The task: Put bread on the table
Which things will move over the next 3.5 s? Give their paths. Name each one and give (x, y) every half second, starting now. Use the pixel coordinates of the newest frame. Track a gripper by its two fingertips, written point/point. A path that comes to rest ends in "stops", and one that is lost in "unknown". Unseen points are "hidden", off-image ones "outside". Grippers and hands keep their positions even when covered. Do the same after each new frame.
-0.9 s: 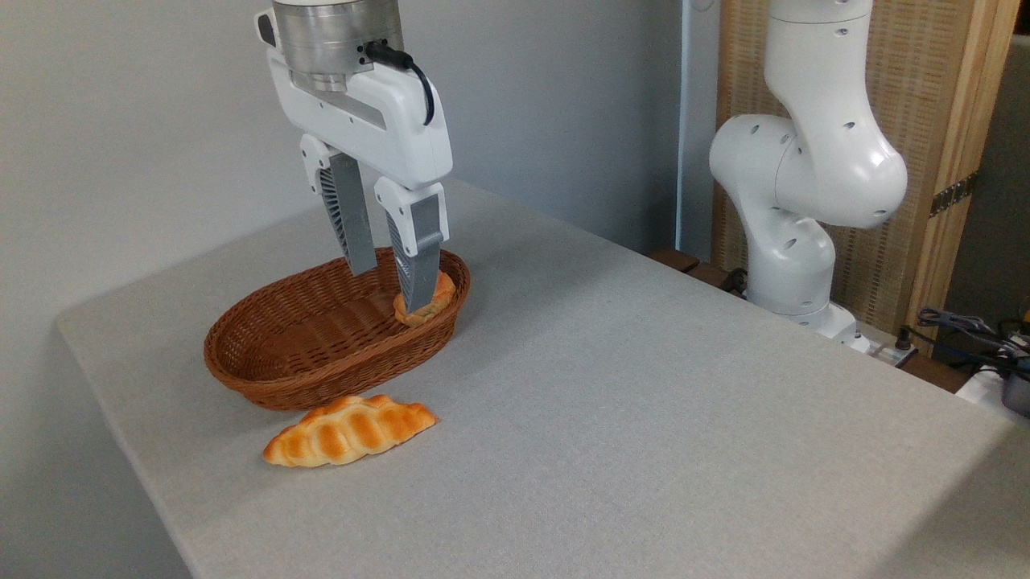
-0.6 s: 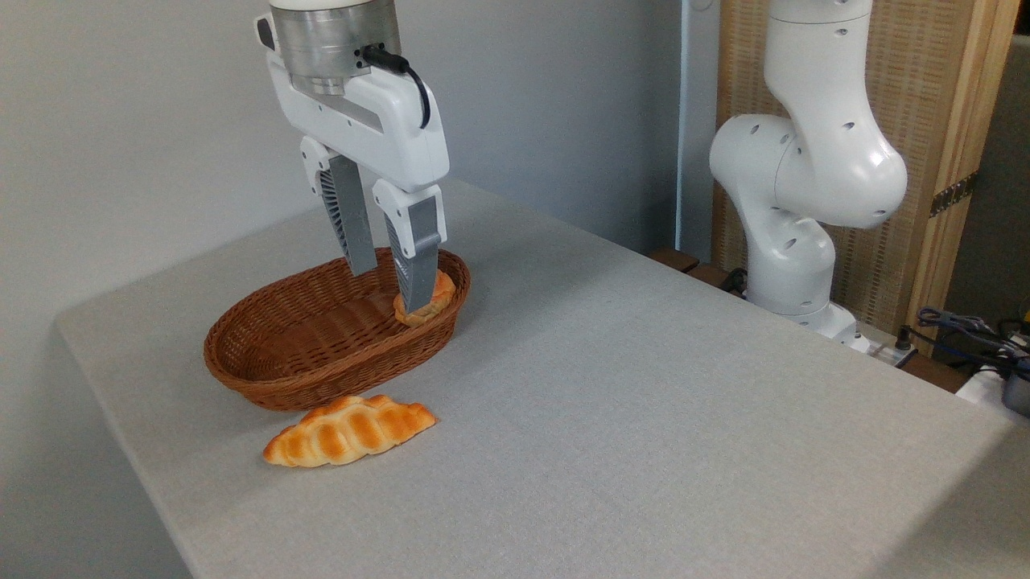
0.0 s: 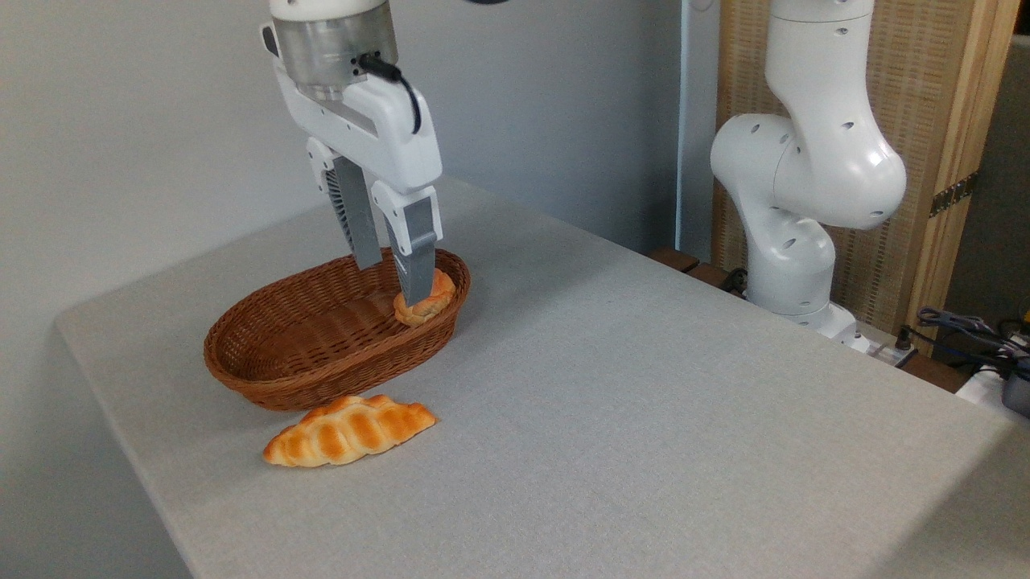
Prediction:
small bread roll: (425, 298) (425, 298) (425, 298) (412, 289) (399, 281) (418, 302) (446, 330) (468, 352)
robot gripper: (415, 304)/(369, 267) (402, 302)/(370, 265) (430, 320)/(402, 283) (415, 313)/(394, 282) (400, 305)/(386, 282) (419, 328)/(405, 305) (445, 359)/(431, 334) (467, 383)/(452, 357)

